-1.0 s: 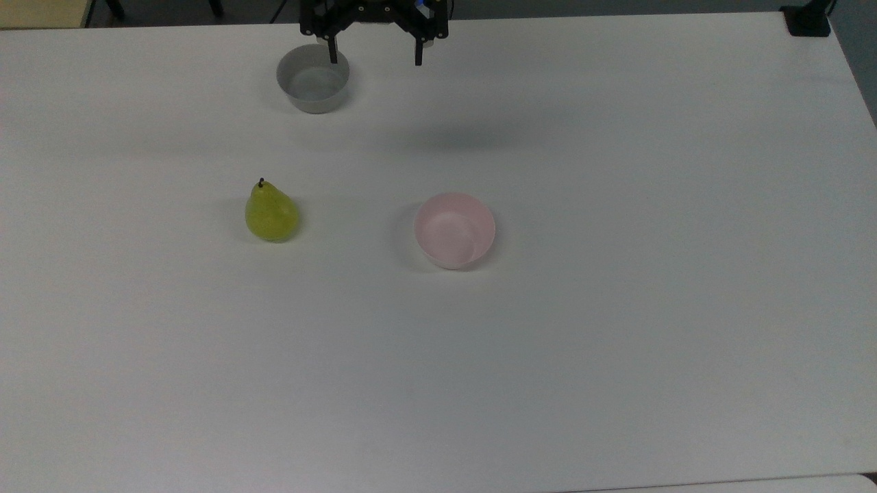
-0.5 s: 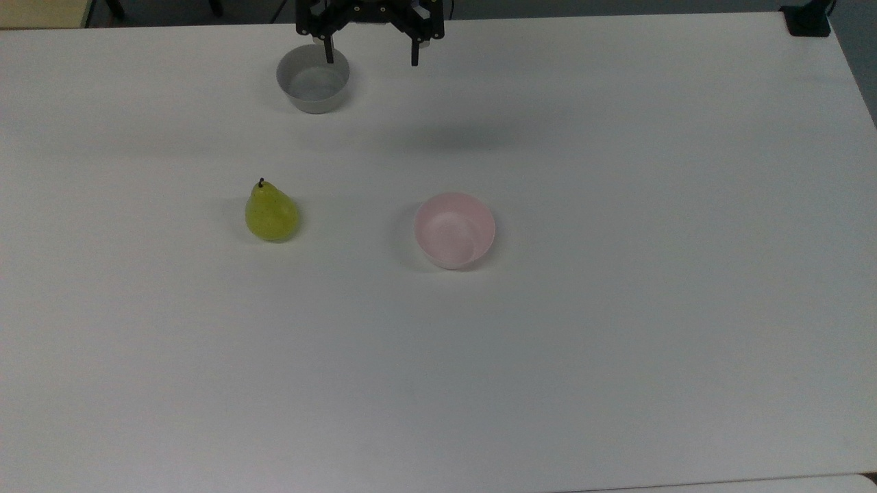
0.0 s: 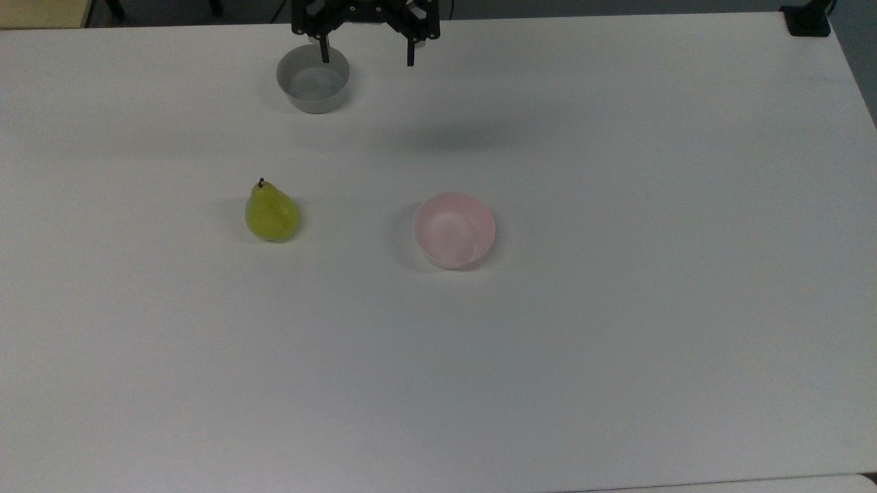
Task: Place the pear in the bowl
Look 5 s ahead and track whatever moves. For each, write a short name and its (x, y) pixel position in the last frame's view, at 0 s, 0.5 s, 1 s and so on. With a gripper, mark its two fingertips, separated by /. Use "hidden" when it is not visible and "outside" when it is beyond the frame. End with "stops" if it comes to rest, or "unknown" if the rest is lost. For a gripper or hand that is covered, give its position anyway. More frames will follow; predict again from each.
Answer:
green pear: (271, 212) (271, 212) (271, 212) (271, 212) (271, 212) (271, 212) (267, 214) (266, 206) (249, 165) (255, 129) (414, 139)
black two-finger gripper: (326, 63)/(410, 64) (235, 58)/(321, 58) (203, 93)/(287, 93) (213, 156)/(289, 156) (219, 192)/(289, 192) (229, 209)/(294, 207) (237, 213)/(289, 212) (239, 207)/(290, 206) (220, 166)/(277, 165) (224, 128)/(285, 129) (387, 139)/(445, 135)

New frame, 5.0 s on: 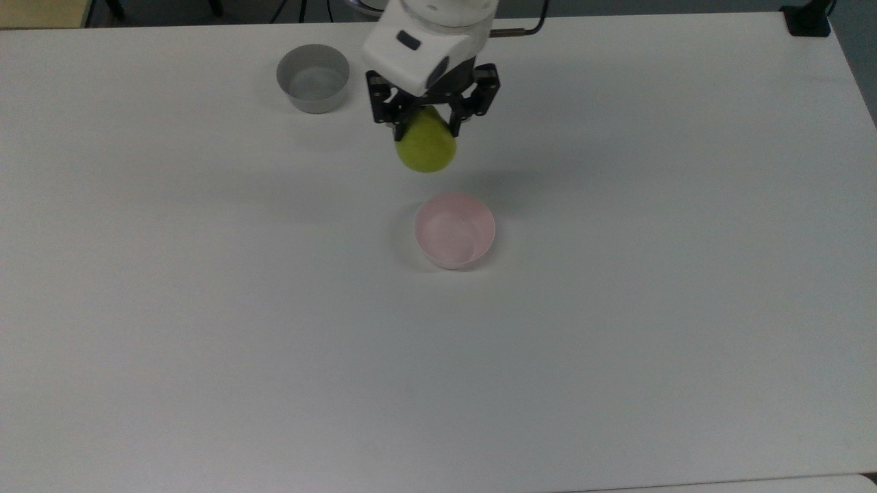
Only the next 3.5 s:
green pear: (425, 140) (471, 164) (469, 205) (463, 223) (453, 226) stops
black two-finger gripper: (397, 140)/(455, 136) (445, 166)/(498, 160) (445, 206)/(494, 199) (440, 222)/(488, 217) (428, 226)/(482, 220) (416, 202)/(484, 197) (387, 129)/(465, 127) (359, 75)/(444, 77)

